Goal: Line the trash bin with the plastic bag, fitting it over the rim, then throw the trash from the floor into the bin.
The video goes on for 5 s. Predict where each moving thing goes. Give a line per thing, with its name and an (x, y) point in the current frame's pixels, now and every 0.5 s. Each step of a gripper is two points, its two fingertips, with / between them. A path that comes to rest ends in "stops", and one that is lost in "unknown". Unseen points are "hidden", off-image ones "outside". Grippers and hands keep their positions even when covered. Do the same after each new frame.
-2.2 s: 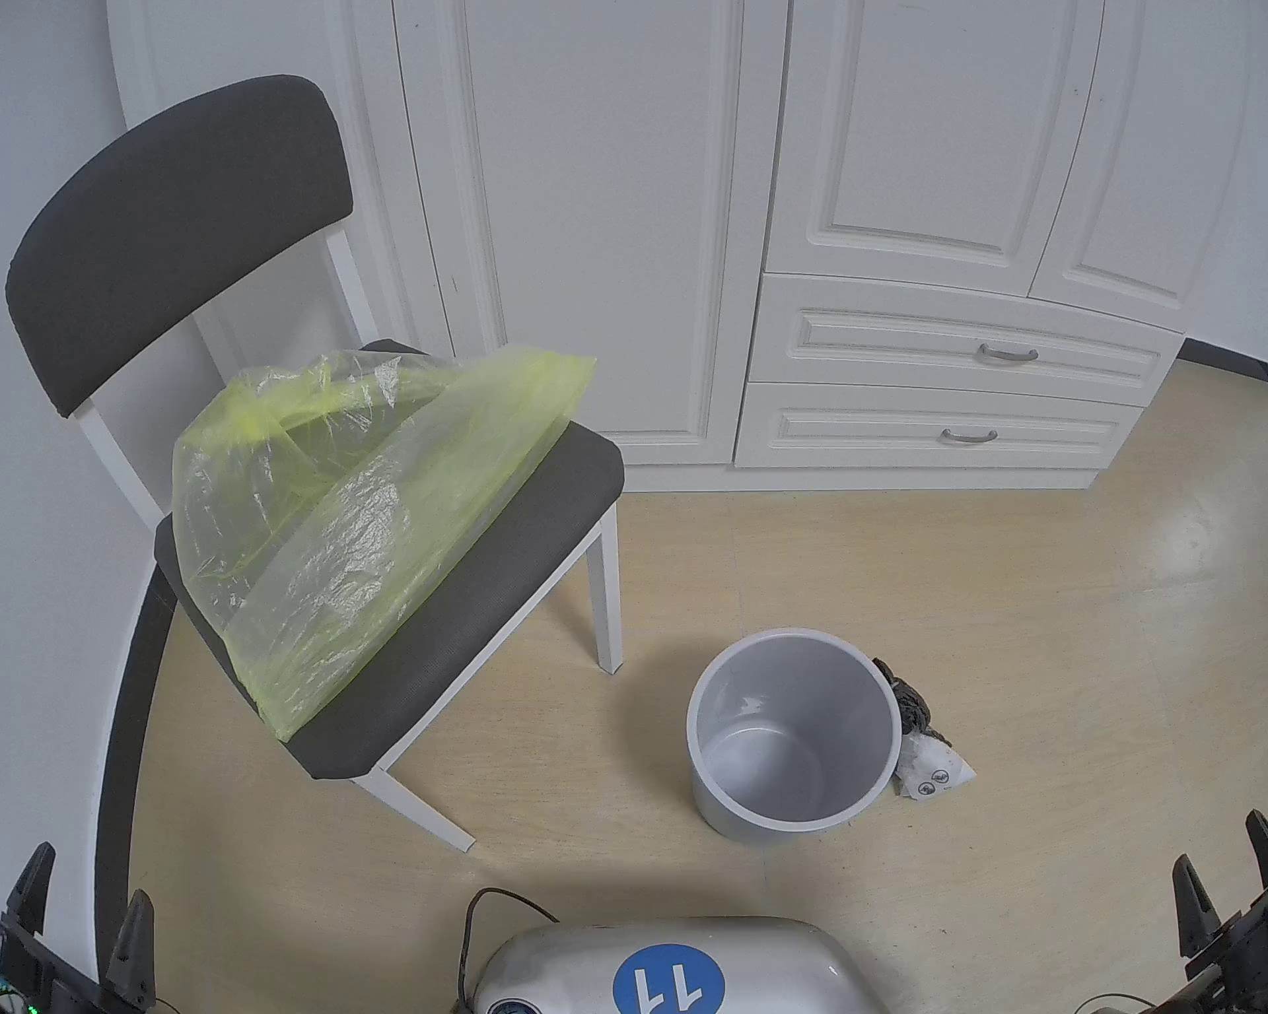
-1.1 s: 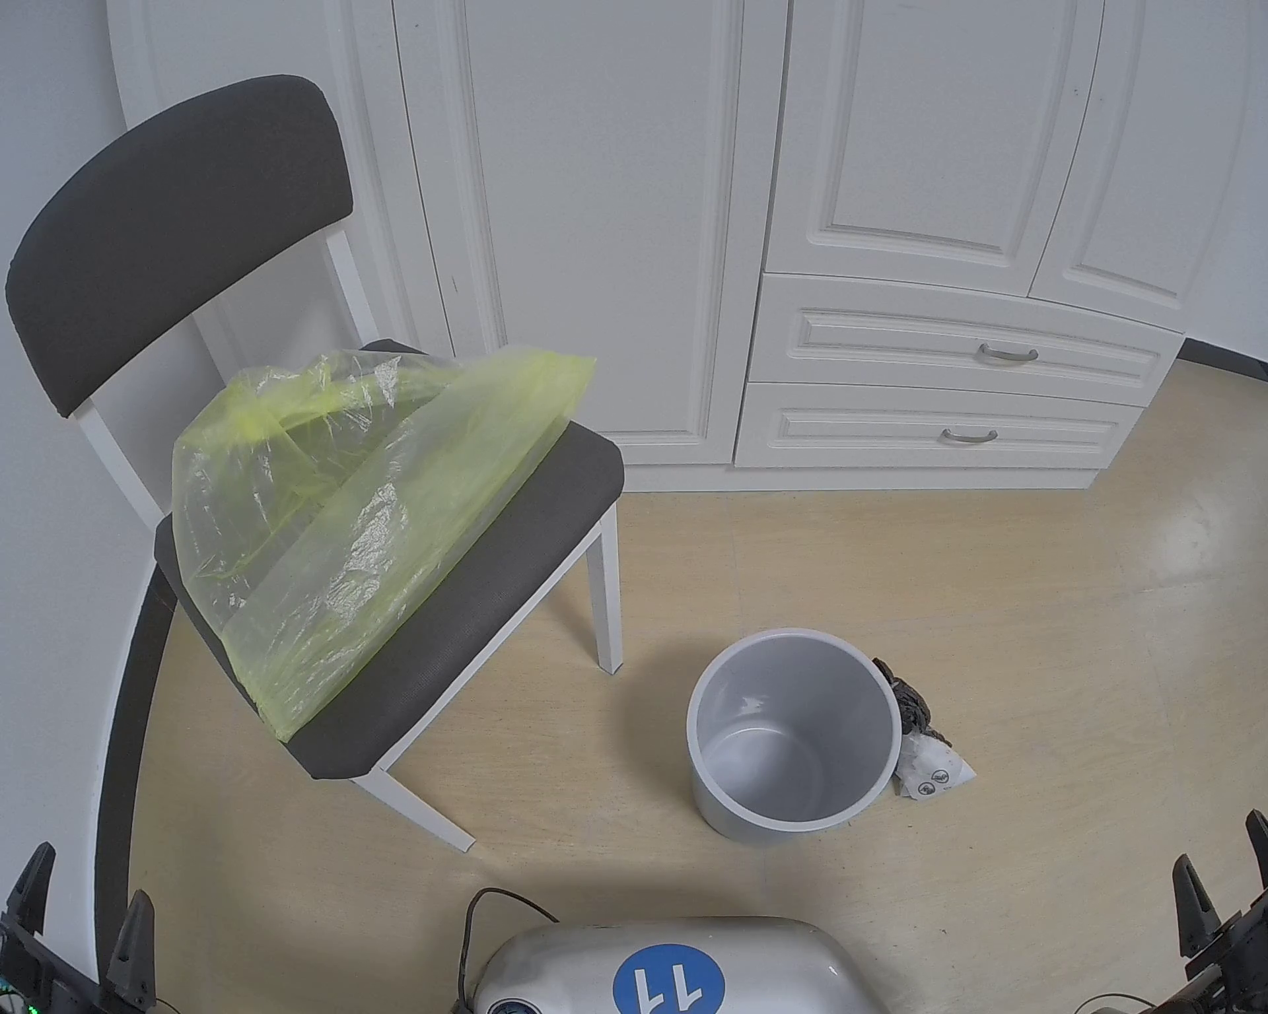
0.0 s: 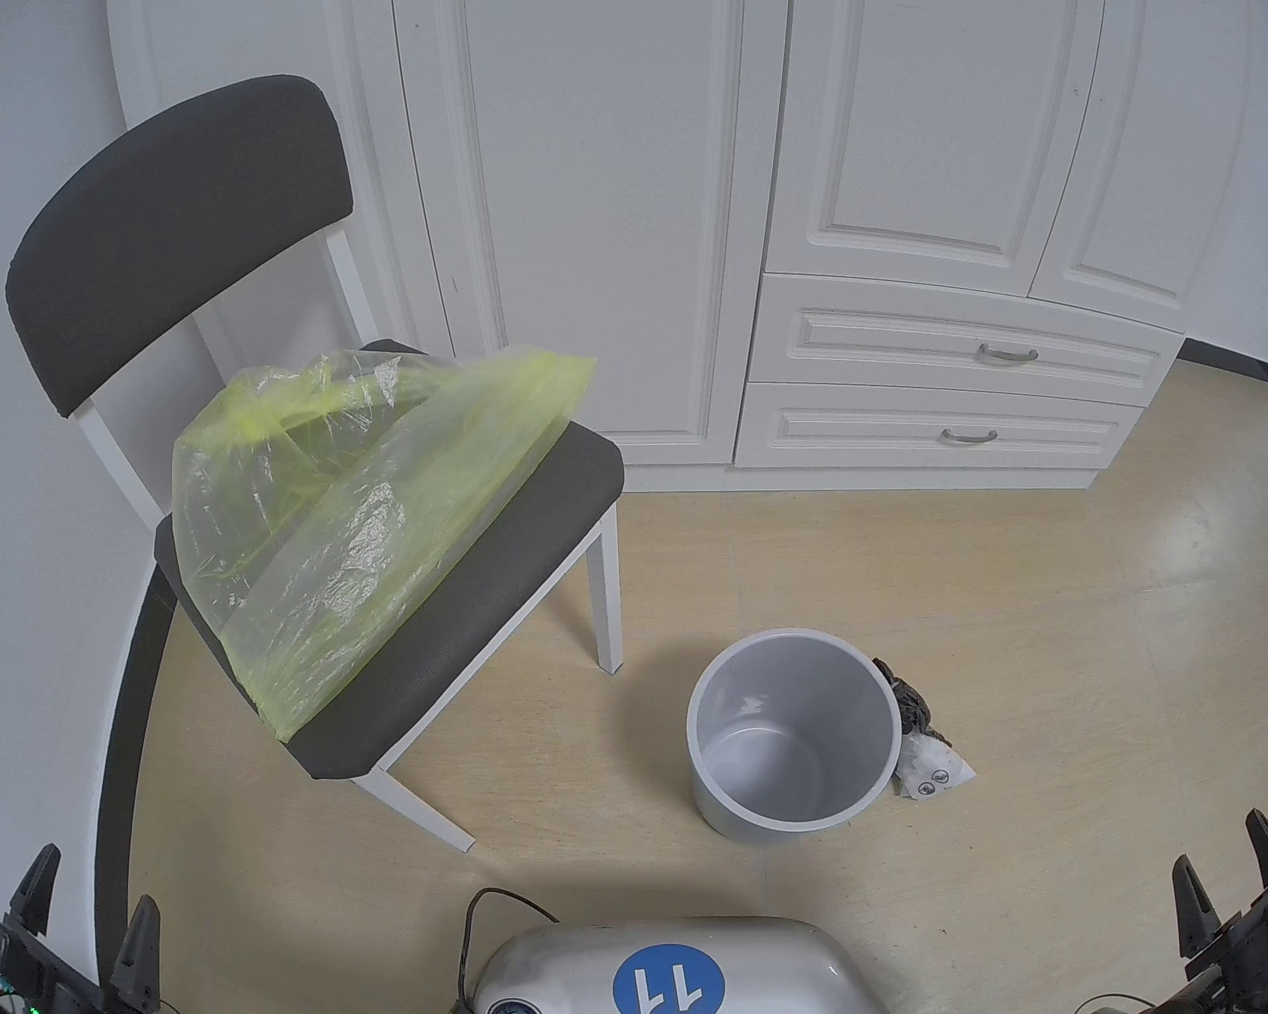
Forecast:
yellow plastic bag: (345, 497) (345, 497) (345, 497) (345, 497) (345, 497) (345, 497) (345, 497) (345, 497) (345, 494) (343, 477) (340, 469)
robot's left gripper: (60, 854)/(151, 902) (56, 851)/(148, 899) (32, 819)/(91, 868) outside/(33, 723) outside/(35, 700) (72, 639)/(175, 701) (160, 685)/(277, 766) (214, 682)/(327, 761) (208, 637)/(313, 711) (115, 582)/(223, 653) (133, 519)/(252, 564)
robot's right gripper: (1181, 861)/(1250, 817) (1205, 840)/(1265, 798) (1238, 798)/outside (1232, 668)/outside (1182, 615)/(1246, 591) (1167, 575)/(1239, 560) (1110, 624)/(1194, 598) (1087, 637)/(1174, 609) (1103, 617)/(1186, 595) (1118, 603)/(1198, 584) (1123, 598)/(1202, 580)

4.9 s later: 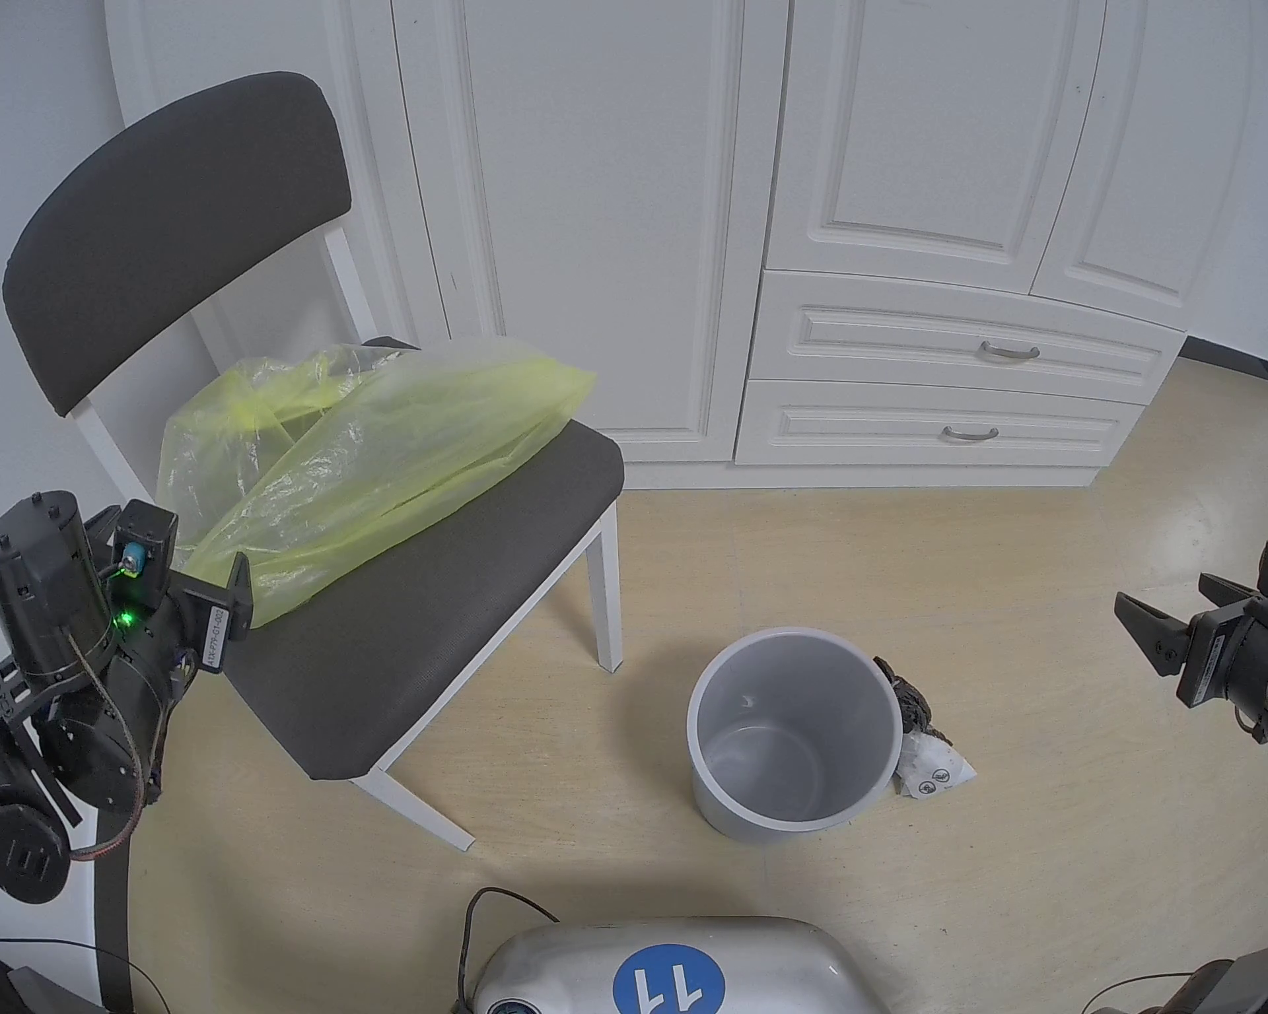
yellow plastic bag: (341, 461) (339, 497) (339, 497) (339, 497) (339, 497) (339, 496) (338, 488) (337, 481) (338, 472) (345, 458) (351, 448)
robot's left gripper: (124, 521)/(241, 566) (163, 552)/(277, 609) (184, 570)/(294, 630) (151, 562)/(263, 620) (120, 561)/(230, 625) (192, 580)/(308, 664) (235, 621)/(335, 708) (189, 586)/(288, 661) (169, 550)/(269, 624) (159, 519)/(265, 585) (188, 519)/(302, 571)
robot's right gripper: (1122, 599)/(1202, 581) (1124, 601)/(1202, 580) (1122, 614)/(1199, 589) stops

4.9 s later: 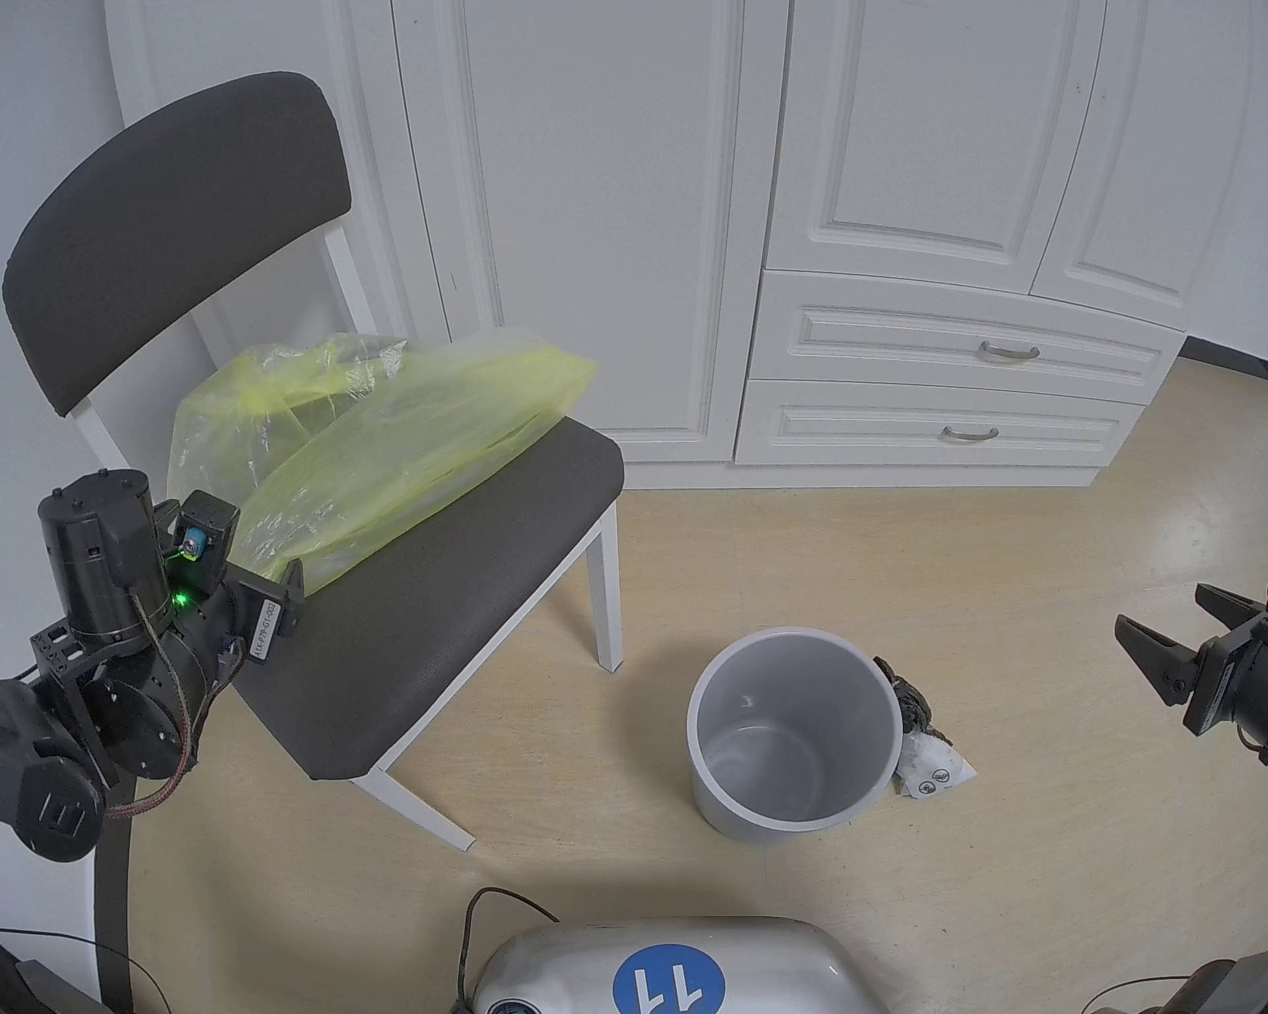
yellow plastic bag: (351, 446) (353, 458) (353, 459) (349, 458) (350, 459) (350, 459) (352, 463) (398, 503) (450, 593) (460, 638) (461, 630)
robot's left gripper: (181, 515)/(294, 568) (225, 553)/(340, 604) (226, 572)/(335, 623) (186, 558)/(295, 607) (180, 547)/(287, 592) (192, 548)/(288, 593) (264, 577)/(270, 579) (355, 539)/(363, 541) (329, 590)/(335, 596) (336, 589)/(341, 593) (344, 540)/(349, 543)
robot's right gripper: (1122, 622)/(1198, 592) (1122, 625)/(1198, 594) (1119, 629)/(1194, 596) (1120, 628)/(1194, 596) (1121, 626)/(1195, 594) (1122, 625)/(1196, 593) (1115, 638)/(1191, 601) (1034, 692)/(1116, 639) (901, 642)/(997, 597) (782, 863)/(882, 767) (688, 885)/(796, 809)

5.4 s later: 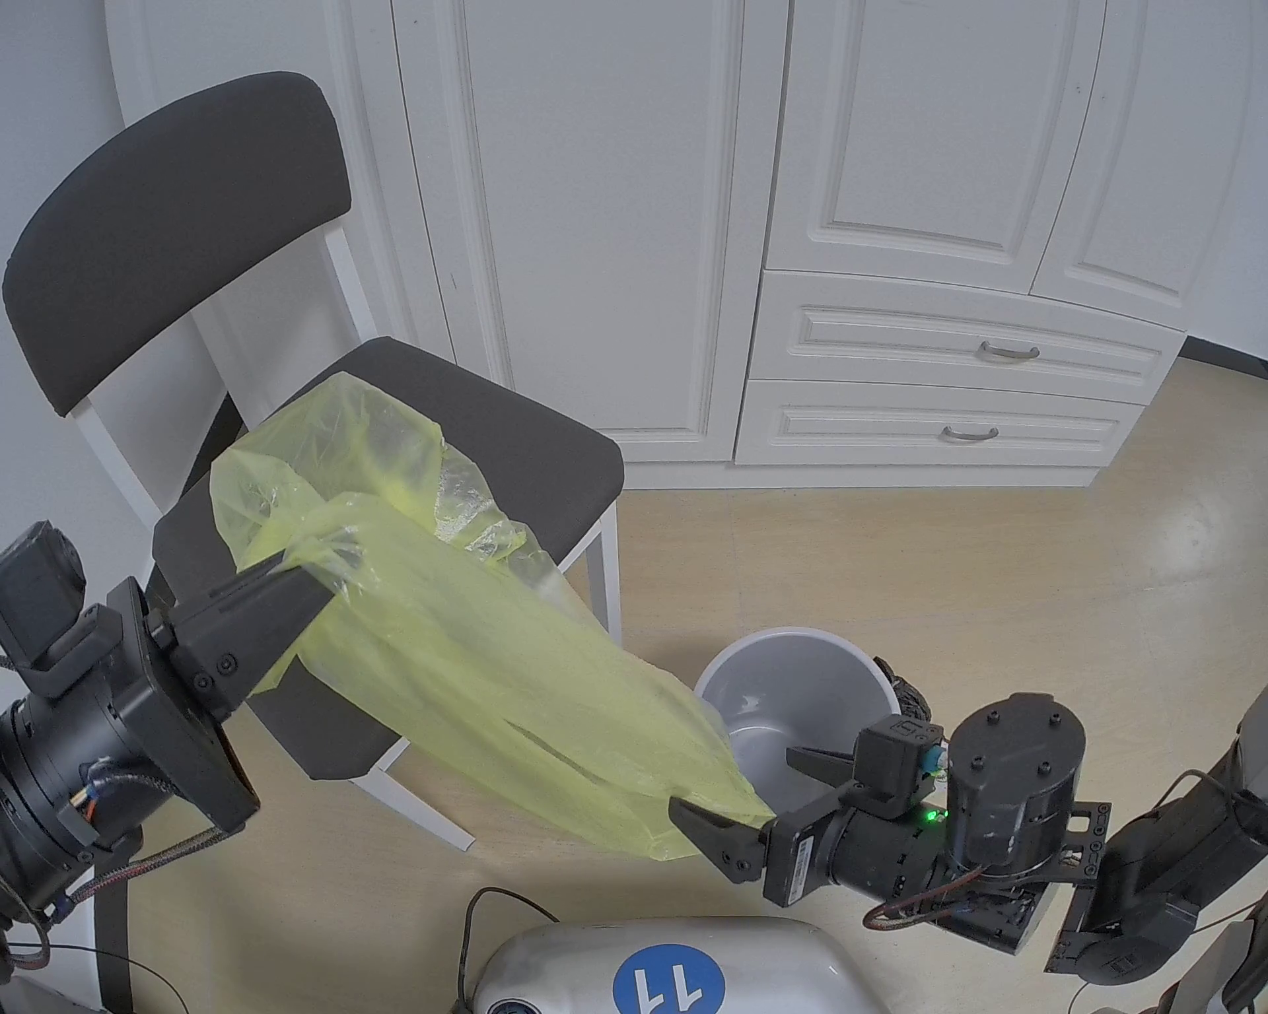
yellow plastic bag: (462, 624) (456, 622) (456, 620) (500, 630) (563, 642) (604, 665) (664, 671) (777, 688) (837, 677) (881, 657) (897, 657)
robot's left gripper: (350, 553)/(356, 556) (355, 548)/(360, 551) (352, 539)/(357, 542) (388, 586)/(394, 589) (477, 682)/(484, 686) (503, 718)/(510, 722) (566, 768)/(573, 772) (650, 769)/(657, 773) (710, 673)/(717, 674) (766, 628)/(772, 626) (743, 698)/(750, 699)
robot's right gripper: (677, 804)/(789, 755) (636, 781)/(740, 751) (652, 798)/(748, 775) (732, 739)/(737, 738) (822, 655)/(827, 654) (868, 675)/(873, 673) (907, 626)/(912, 625) (948, 591)/(952, 590) (990, 518)/(994, 520) (1056, 516)/(1060, 517) (1024, 563)/(1028, 564)

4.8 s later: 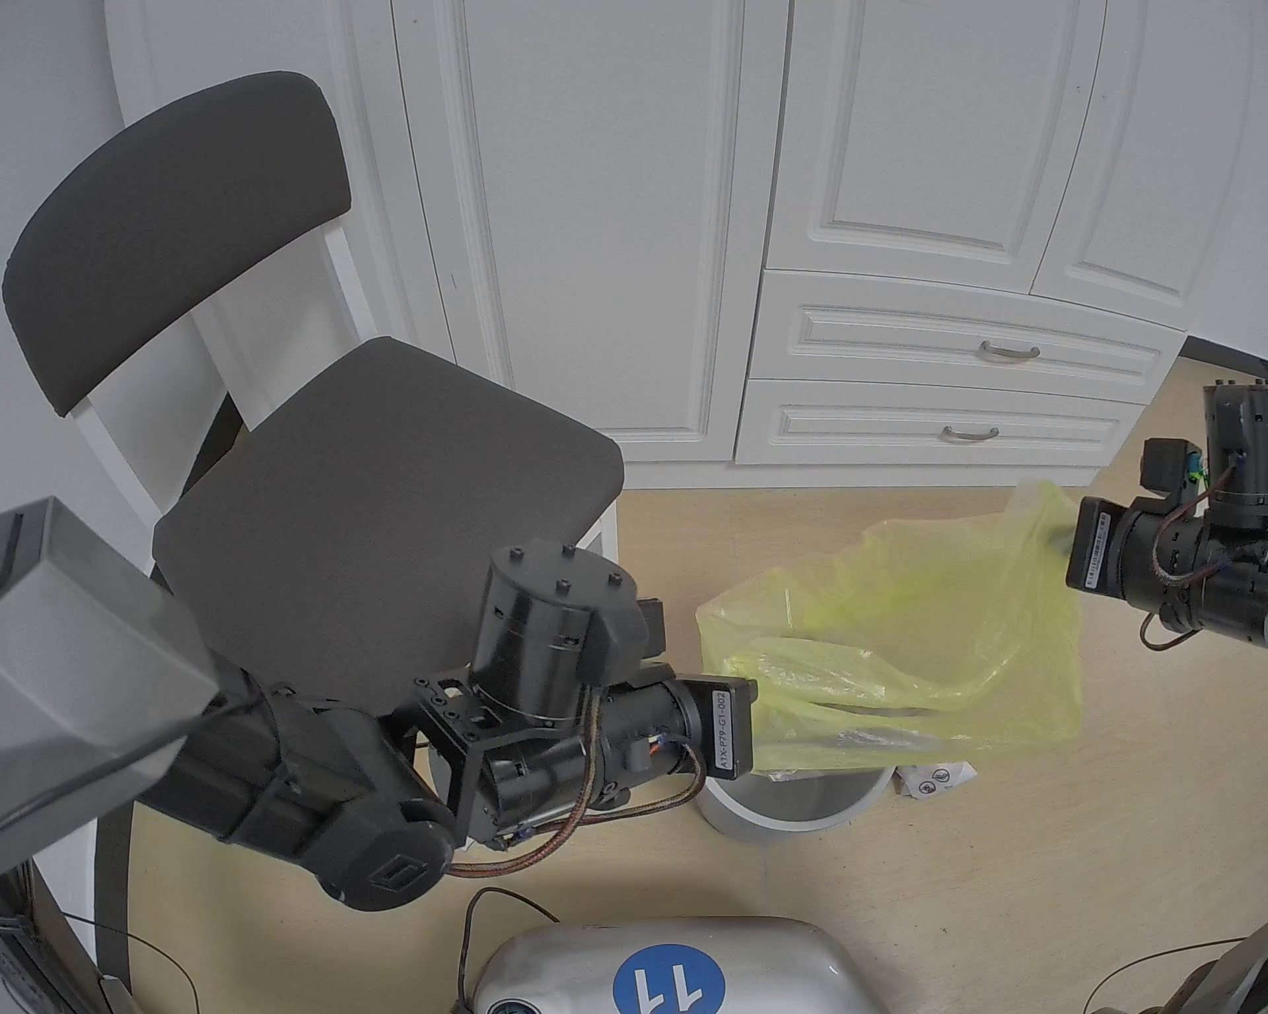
yellow plastic bag: (907, 646) (880, 675) (854, 704) (831, 729) (825, 738) (819, 747) (814, 758) (812, 754) (812, 741) (815, 753) (822, 771)
robot's left gripper: (744, 693)/(751, 693) (771, 680)/(777, 681) (762, 679)/(767, 680) (744, 660)/(749, 660) (759, 653)/(764, 653) (768, 660)/(773, 660) (742, 678)/(747, 678) (698, 673)/(703, 673) (688, 670)/(693, 669) (675, 733)/(681, 733) (665, 762)/(670, 762)
robot's right gripper: (1043, 539)/(1047, 540) (995, 586)/(999, 587) (911, 627)/(916, 627) (892, 670)/(896, 671) (899, 688)/(903, 688) (887, 698)/(891, 697) (876, 720)/(880, 720) (892, 711)/(896, 711) (939, 682)/(943, 682) (953, 714)/(957, 714) (963, 764)/(967, 762)

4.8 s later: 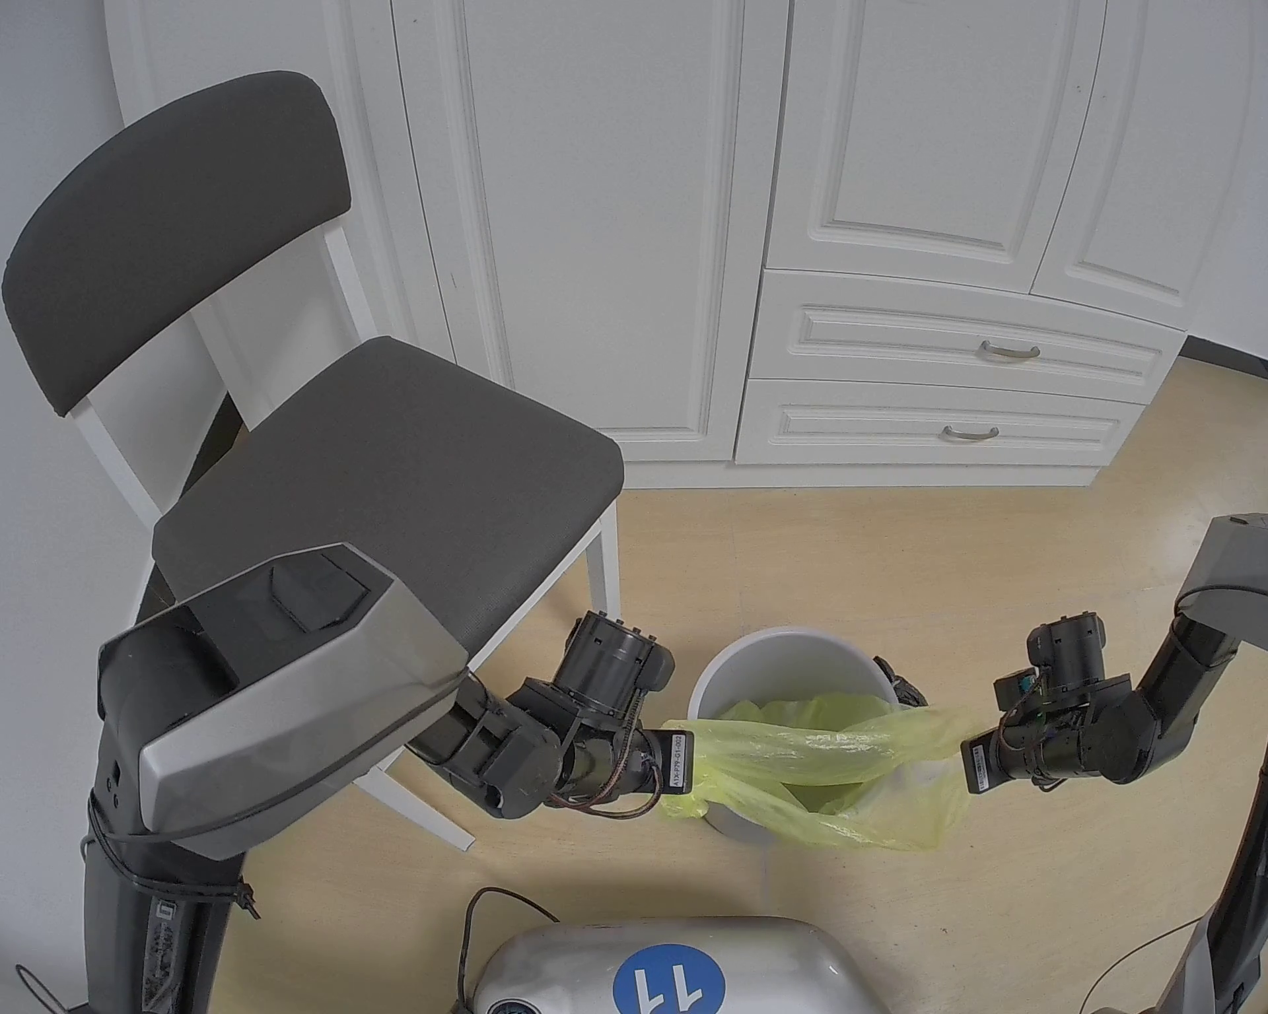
yellow plastic bag: (820, 772) (825, 769) (815, 766) (801, 762) (790, 737) (795, 737) (805, 767) (812, 786) (802, 778) stops
robot's left gripper: (664, 766)/(669, 766) (655, 757)/(660, 757) (640, 770)/(646, 770) (664, 752)/(669, 752) (640, 674)/(645, 674) (614, 687)/(619, 687) (590, 761)/(595, 761) (606, 770)/(611, 771) (628, 722)/(632, 723) (610, 723)/(615, 723) (625, 736)/(630, 736)
robot's right gripper: (968, 752)/(972, 750) (979, 771)/(983, 769) (1001, 772)/(1004, 770) (943, 778)/(947, 777) (923, 723)/(927, 722) (964, 715)/(968, 715) (983, 755)/(987, 753) (992, 790)/(995, 788) (938, 777)/(998, 753) (976, 759)/(1032, 713) (920, 704)/(986, 659)

